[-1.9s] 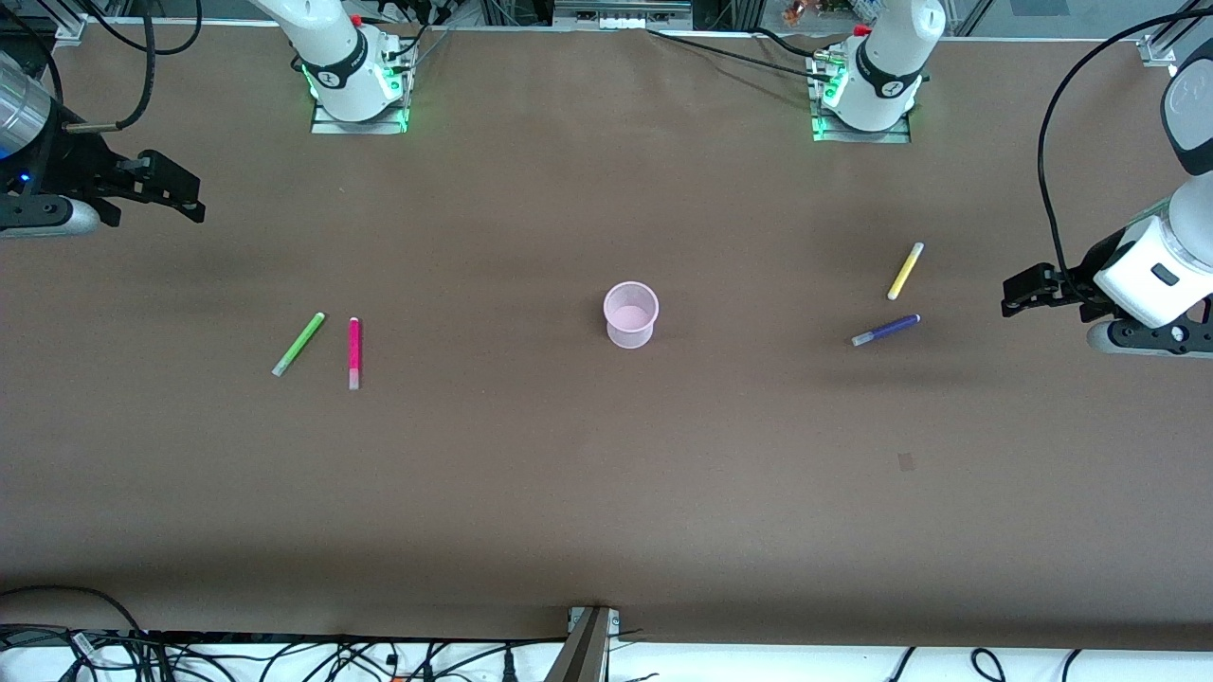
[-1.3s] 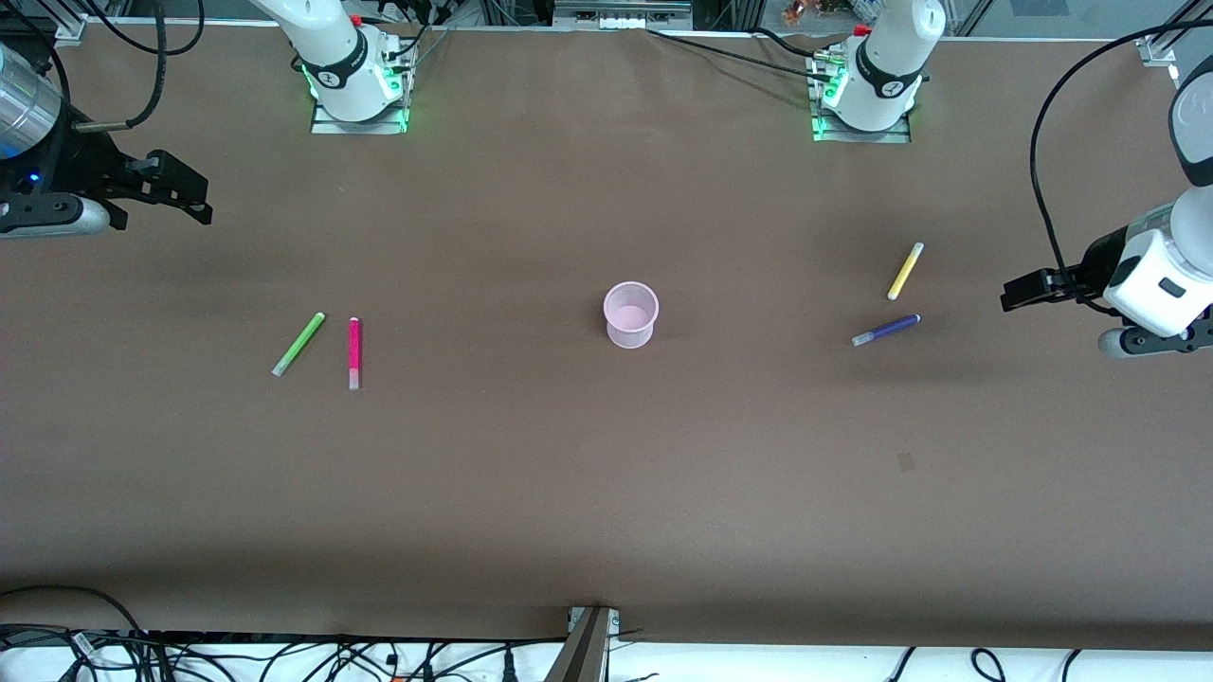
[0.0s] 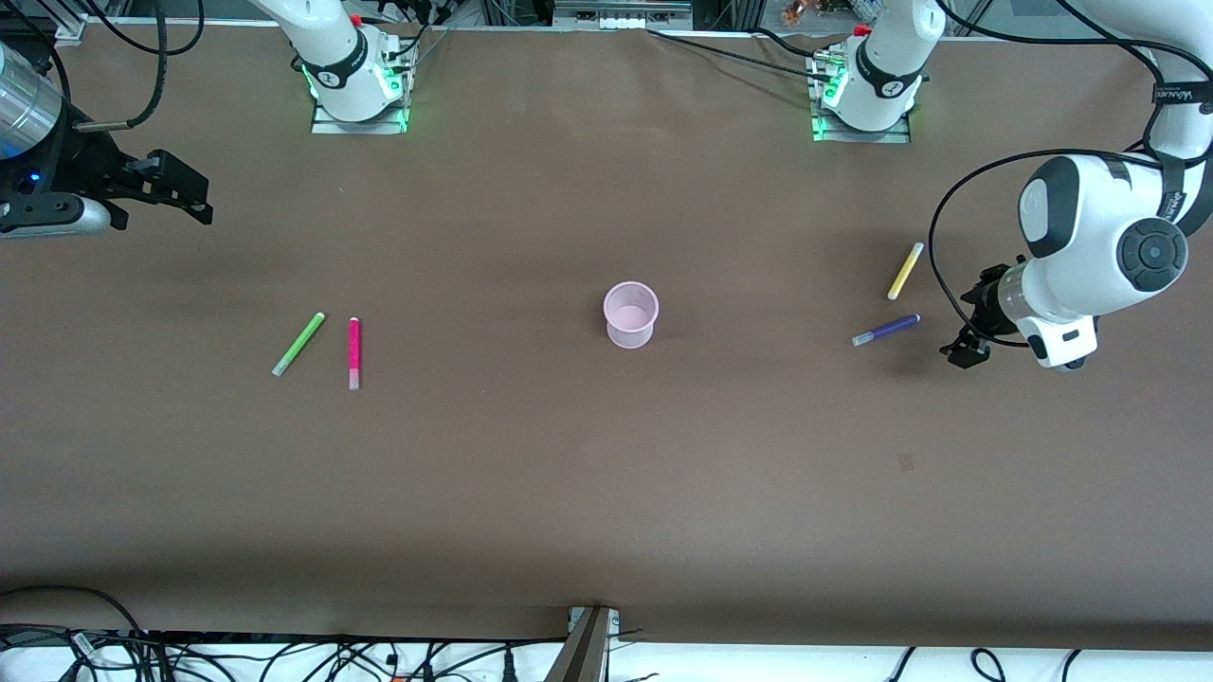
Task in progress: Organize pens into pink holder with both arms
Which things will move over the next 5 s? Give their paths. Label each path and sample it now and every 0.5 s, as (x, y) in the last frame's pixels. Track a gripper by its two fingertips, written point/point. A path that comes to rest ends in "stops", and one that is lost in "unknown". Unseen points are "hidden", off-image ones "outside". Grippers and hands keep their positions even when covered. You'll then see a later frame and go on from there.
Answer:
purple pen: (887, 330) (887, 330) (887, 330) (887, 330) (887, 330) (887, 330) (886, 331) (884, 338) (840, 342) (764, 334) (713, 326)
robot's left gripper: (944, 351)/(962, 303) (926, 357)/(939, 309) (915, 352)/(924, 306) (896, 354)/(906, 310) (887, 349)/(896, 312) (885, 346)/(893, 314) (886, 340)/(889, 327) (889, 348)/(891, 340) (855, 355)/(857, 345) (763, 337)/(766, 328) (699, 333)/(703, 324)
robot's right gripper: (129, 222)/(206, 218) (123, 223)/(202, 219) (126, 223)/(204, 219) (127, 222)/(205, 218) (128, 221)/(206, 217) (127, 221)/(205, 217) (126, 221)/(204, 217) (124, 221)/(202, 218) (118, 226)/(197, 223) (116, 235)/(196, 233) (132, 248)/(210, 245)

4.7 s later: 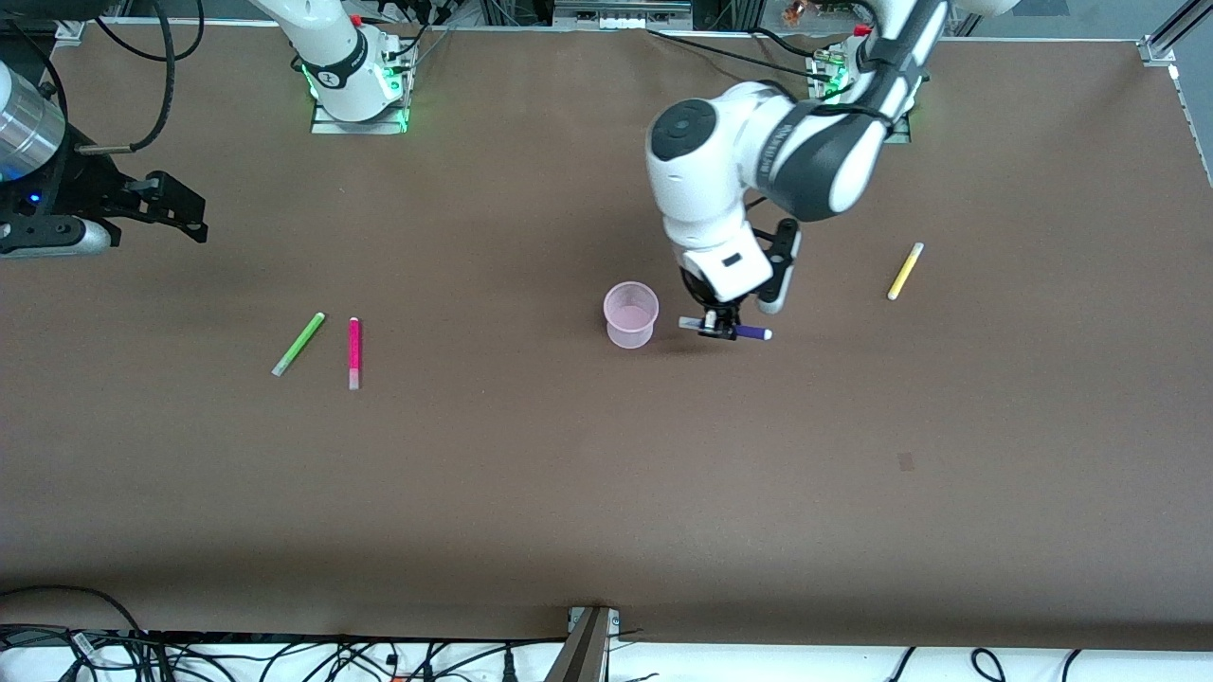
purple pen: (726, 330) (700, 322) (675, 314) (650, 307) (646, 307) (635, 314) stops
robot's left gripper: (726, 336)/(729, 326) (685, 329)/(689, 320) (675, 307)/(679, 299) (660, 315)/(665, 307) (656, 314)/(661, 307) (647, 317)/(661, 298) (646, 335)/(676, 294) (760, 356)/(788, 299) (878, 363)/(922, 307) (983, 348)/(1044, 312) (1005, 318)/(1076, 306)
robot's right gripper: (122, 239)/(201, 236) (139, 249)/(216, 245) (146, 247)/(223, 243) (165, 254)/(238, 250) (167, 257)/(240, 253) (176, 268)/(245, 259) (185, 275)/(253, 267) (244, 292)/(306, 288) (292, 322)/(345, 319) (313, 321)/(360, 319) (330, 336)/(370, 335)

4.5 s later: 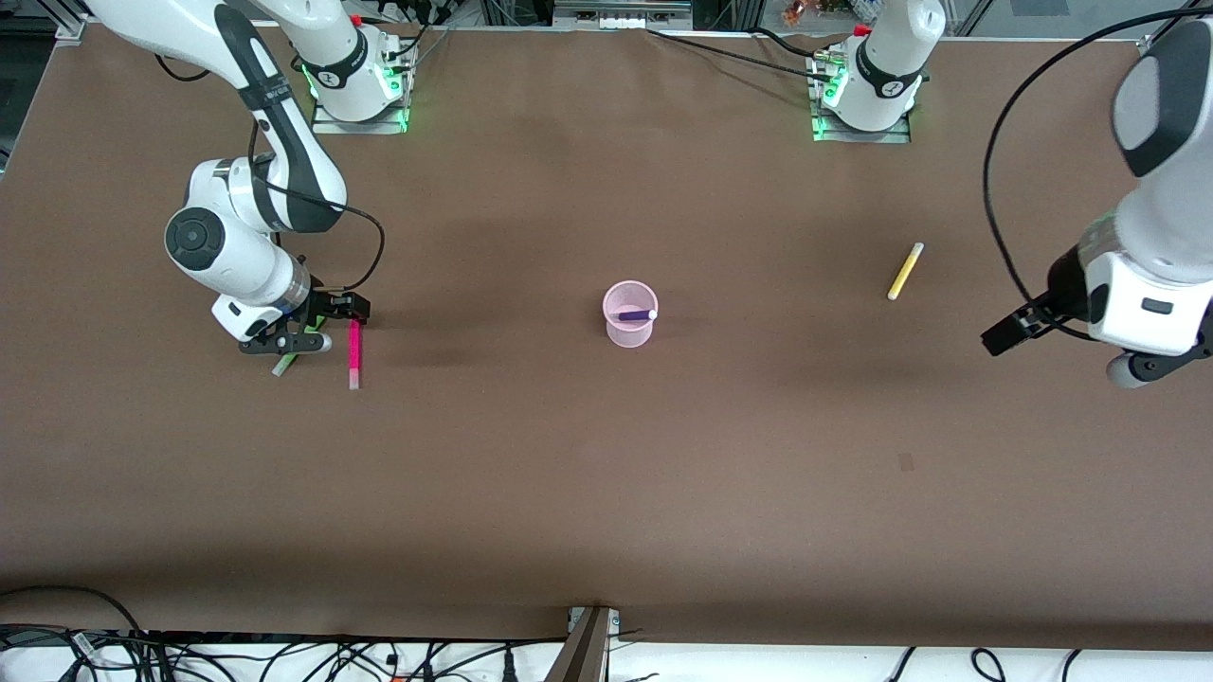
pink pen: (354, 352) (353, 353) (352, 354) (352, 353) (368, 344) (425, 333) (536, 320) (605, 312) (638, 303) stops
robot's left gripper: (986, 347)/(1047, 312) (1005, 318)/(1076, 307) (983, 305)/(1051, 300) (985, 289)/(1058, 290) (993, 283)/(1069, 289) stops
robot's right gripper: (314, 322)/(360, 320) (331, 336)/(369, 335) (341, 337)/(362, 336) (349, 335)/(358, 335) (369, 322)/(377, 324) (428, 312)/(435, 316) (543, 299)/(547, 306) (637, 289)/(638, 298) (655, 283)/(655, 292) stops

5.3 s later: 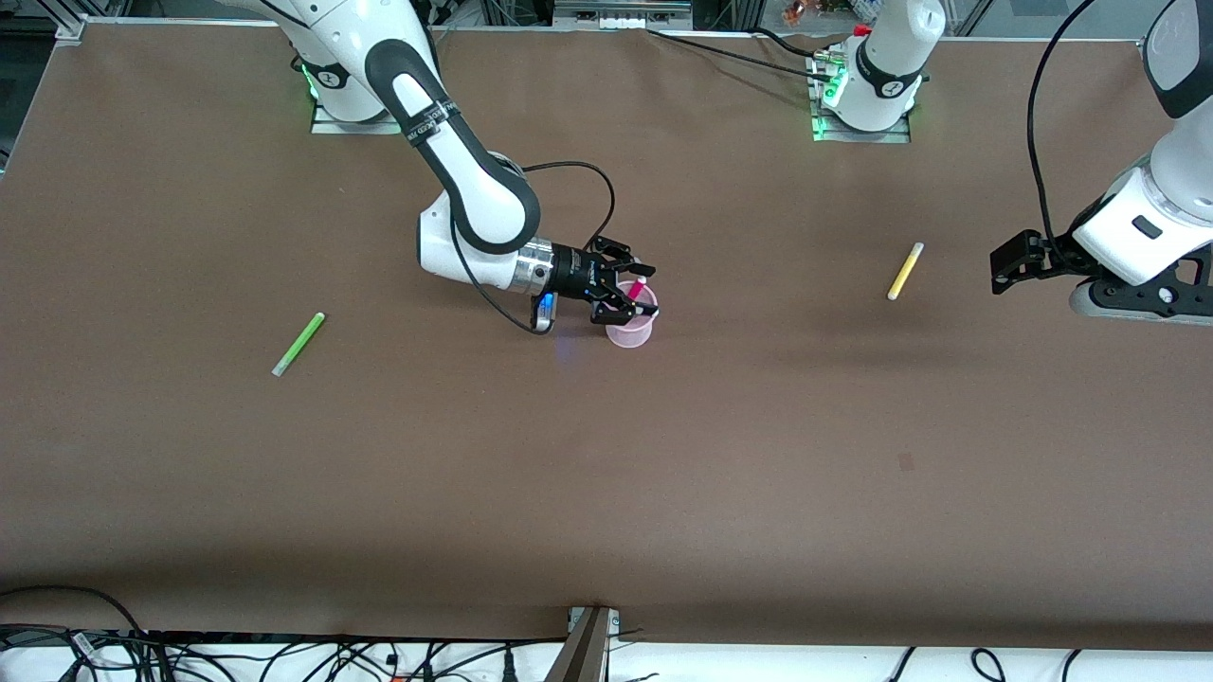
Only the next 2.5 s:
robot's right gripper: (653, 274)/(655, 308) (642, 263)/(653, 302) (546, 284)/(578, 312) (388, 268)/(436, 282) (233, 249)/(300, 245) (168, 246)/(240, 232)

